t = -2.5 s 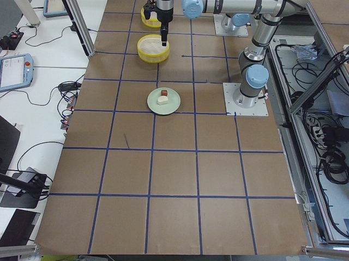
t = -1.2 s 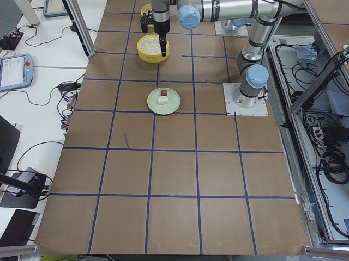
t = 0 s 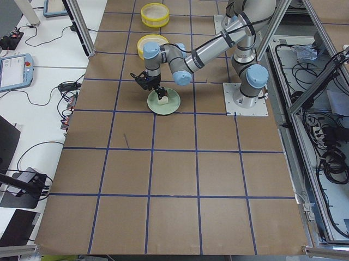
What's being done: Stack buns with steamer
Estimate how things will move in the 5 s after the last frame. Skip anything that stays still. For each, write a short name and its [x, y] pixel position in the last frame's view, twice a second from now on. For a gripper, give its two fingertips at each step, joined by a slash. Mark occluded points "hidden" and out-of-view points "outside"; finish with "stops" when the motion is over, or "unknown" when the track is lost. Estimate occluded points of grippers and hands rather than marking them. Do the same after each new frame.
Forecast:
white bun: [162, 101] [162, 101] [161, 101] [158, 98] [154, 86] [149, 65] [153, 45] [154, 46] stops
robot's left gripper: [160, 99]/[151, 90] [165, 101]/[156, 94] [165, 103]/[157, 97] [163, 102]/[159, 99] [157, 95]/[156, 94] [149, 61]/[148, 60] [153, 45]/[152, 44] [154, 47]/[154, 44] [156, 48]/[152, 39] [155, 46]/[152, 36] [155, 45]/[153, 35]

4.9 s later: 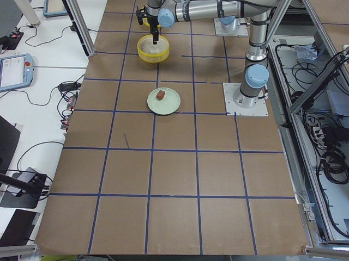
yellow steamer basket: [155, 15] [155, 15] [155, 15] [155, 15] [155, 15] [155, 15] [156, 13] [153, 14] [149, 17] [149, 24] [151, 32]
robot's left gripper: [155, 44]/[152, 34] [160, 50]/[159, 39] [161, 50]/[160, 40] [161, 51]/[160, 40] [160, 48]/[160, 38] stops
robot's right gripper: outside outside [161, 0]/outside [158, 5]/outside [156, 8]/[157, 2] [157, 10]/[157, 6] [157, 7]/[157, 6] [156, 3]/[156, 3] [152, 9]/[152, 9] [152, 20]/[153, 20] [155, 26]/[155, 26]

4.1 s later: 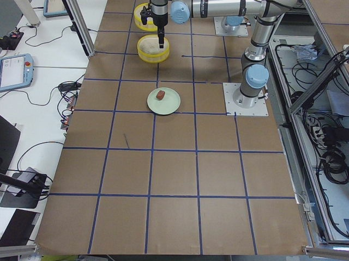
yellow steamer basket: [148, 17] [150, 26] [152, 34] [151, 37] [150, 37] [150, 38] [151, 39] stops
robot's left gripper: [162, 49]/[161, 39] [162, 49]/[161, 39] [162, 48]/[162, 38] [162, 48]/[162, 38] [162, 48]/[162, 38] [162, 48]/[162, 38] [162, 48]/[162, 38] [162, 48]/[162, 38] [162, 49]/[162, 39] [159, 65]/[159, 55] [160, 84]/[160, 74]
robot's right gripper: [152, 12]/[152, 11] [153, 22]/[153, 22] [155, 27]/[155, 26] [155, 28]/[155, 27] [153, 29]/[153, 28] [154, 31]/[154, 30] [155, 32]/[155, 31] [155, 32]/[155, 31] [155, 28]/[156, 22] [165, 7]/outside outside

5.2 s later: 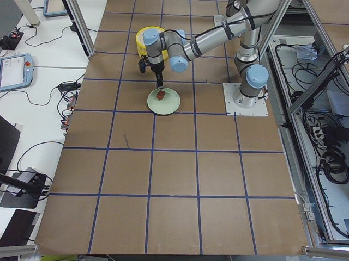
brown bun: [160, 95] [160, 95] [160, 93] [158, 89] [157, 84] [156, 61] [156, 37] [156, 33] [155, 37] stops
robot's left gripper: [162, 89]/[161, 79] [162, 98]/[162, 87] [162, 100]/[161, 90] [162, 99]/[161, 93] [157, 84]/[157, 83] [154, 47]/[154, 46] [158, 31]/[157, 29] [158, 34]/[157, 32] [158, 36]/[155, 27] [156, 35]/[154, 26] [162, 38]/[162, 29]

